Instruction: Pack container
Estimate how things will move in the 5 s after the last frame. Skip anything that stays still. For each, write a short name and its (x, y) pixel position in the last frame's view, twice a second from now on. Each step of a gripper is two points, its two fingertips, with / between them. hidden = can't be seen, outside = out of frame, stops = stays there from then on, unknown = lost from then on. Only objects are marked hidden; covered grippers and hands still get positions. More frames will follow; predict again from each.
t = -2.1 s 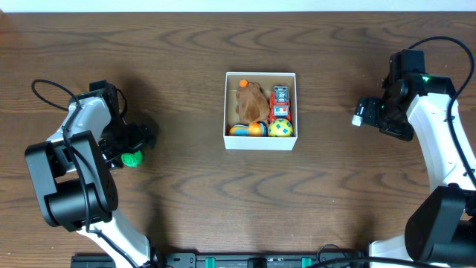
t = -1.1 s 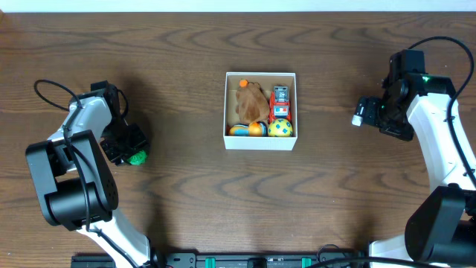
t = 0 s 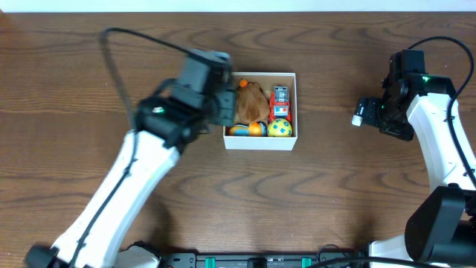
robot's left gripper: (215, 99)/(234, 102) (225, 117)/(241, 122) (225, 117)/(242, 122) (230, 117)/(246, 121) (230, 116)/(246, 121) (233, 117)/(249, 124) (235, 116)/(250, 123) (238, 118)/(254, 125) (235, 120)/(258, 131) (226, 108)/(256, 121) (124, 100)/(164, 90)
robot's right gripper: (357, 121)/(391, 132) (357, 121)/(391, 132) (357, 121)/(391, 132) (357, 121)/(391, 132) (357, 121)/(391, 132) (357, 121)/(391, 132) (357, 121)/(391, 132) (357, 121)/(391, 132) (357, 121)/(391, 132) (358, 121)/(390, 131) (344, 105)/(344, 105)

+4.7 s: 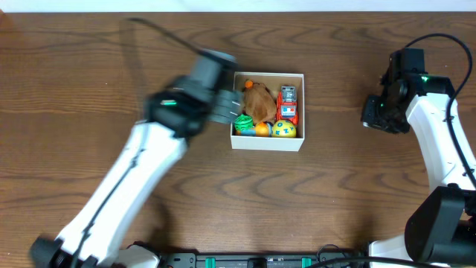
robot's left gripper: (184, 91)/(221, 97) (115, 105)/(153, 93) (118, 107)/(155, 94) (118, 106)/(156, 95) (117, 98)/(156, 91) (118, 119)/(164, 121) (109, 176)/(156, 176) stops
robot's right gripper: (368, 121)/(375, 123) (324, 104)/(324, 104) (300, 108)/(300, 108) (311, 103)/(320, 103) (364, 74)/(402, 86) (383, 97)/(427, 115) (379, 159)/(422, 176) (379, 159)/(421, 177) (366, 162)/(410, 172) (344, 147)/(385, 144) (343, 149)/(384, 147)

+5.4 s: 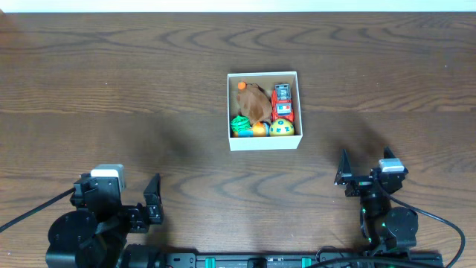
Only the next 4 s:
robot's left gripper: (109, 177)/(156, 177) (109, 177)/(156, 177) (107, 183)/(154, 181) (119, 171)/(160, 168) (121, 148)/(162, 146) (125, 152)/(165, 151) stops

